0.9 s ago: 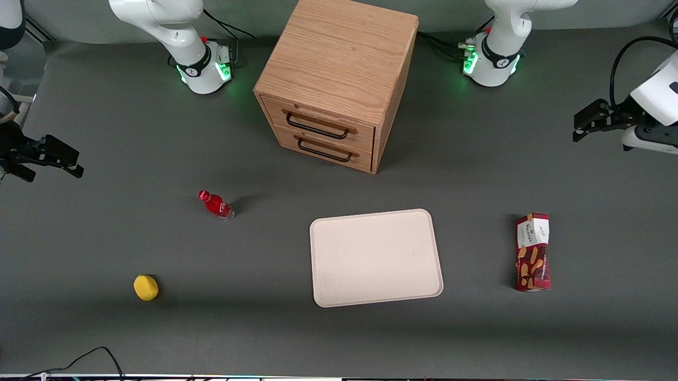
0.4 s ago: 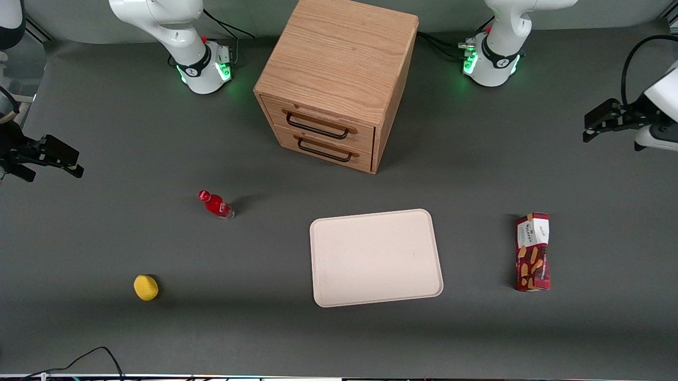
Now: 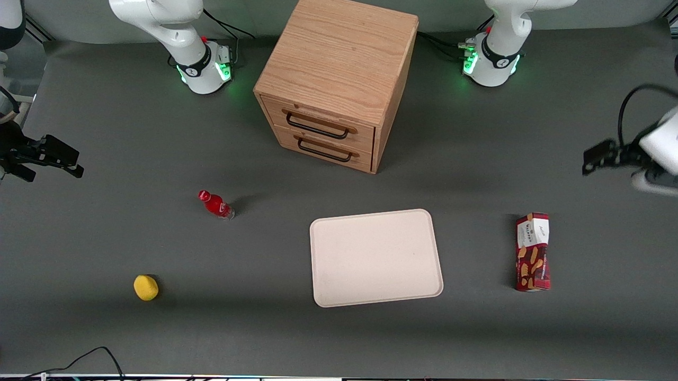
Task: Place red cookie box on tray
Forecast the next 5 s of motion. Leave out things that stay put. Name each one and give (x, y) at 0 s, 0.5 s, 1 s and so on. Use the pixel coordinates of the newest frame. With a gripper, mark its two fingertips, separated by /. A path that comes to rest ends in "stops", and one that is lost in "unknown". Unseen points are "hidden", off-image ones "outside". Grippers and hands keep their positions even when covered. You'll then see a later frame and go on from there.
red cookie box: (533, 252) (533, 252) (533, 252) (540, 253) (549, 252) (510, 236) (439, 231) (422, 243) stops
gripper: (583, 175)/(629, 182) (546, 246)/(583, 254) (523, 259)/(555, 266) (538, 261)/(549, 264) (547, 262)/(549, 263) (521, 245)/(523, 245) (441, 237)/(444, 237) (424, 254)/(426, 254) (419, 254)/(421, 254) (413, 256)/(431, 256) (446, 246)/(483, 246)

